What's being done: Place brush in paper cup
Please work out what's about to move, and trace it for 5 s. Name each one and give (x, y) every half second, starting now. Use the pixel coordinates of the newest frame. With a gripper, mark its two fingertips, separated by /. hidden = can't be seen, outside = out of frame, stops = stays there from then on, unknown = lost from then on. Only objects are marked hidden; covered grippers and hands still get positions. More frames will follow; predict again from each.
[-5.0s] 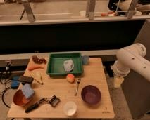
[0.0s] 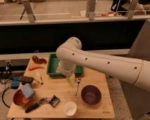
robot's right gripper: (72, 85)/(58, 72) (69, 86)/(54, 74) (67, 87)/(52, 76) (65, 88)/(50, 78) (63, 90)/(47, 80) (59, 92)/(43, 83) (54, 95)/(38, 87) (50, 98)/(34, 90) (48, 100)/(33, 92) (48, 103)/(33, 94) (47, 105)/(33, 96)

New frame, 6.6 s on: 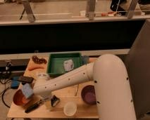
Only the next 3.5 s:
robot's right gripper: (48, 108)/(44, 92) (48, 108)/(45, 93) (44, 109)/(41, 95) (43, 105)/(42, 99) (43, 102)/(42, 101) (42, 103)/(42, 102) (42, 102)/(42, 101) (43, 102)/(43, 101)

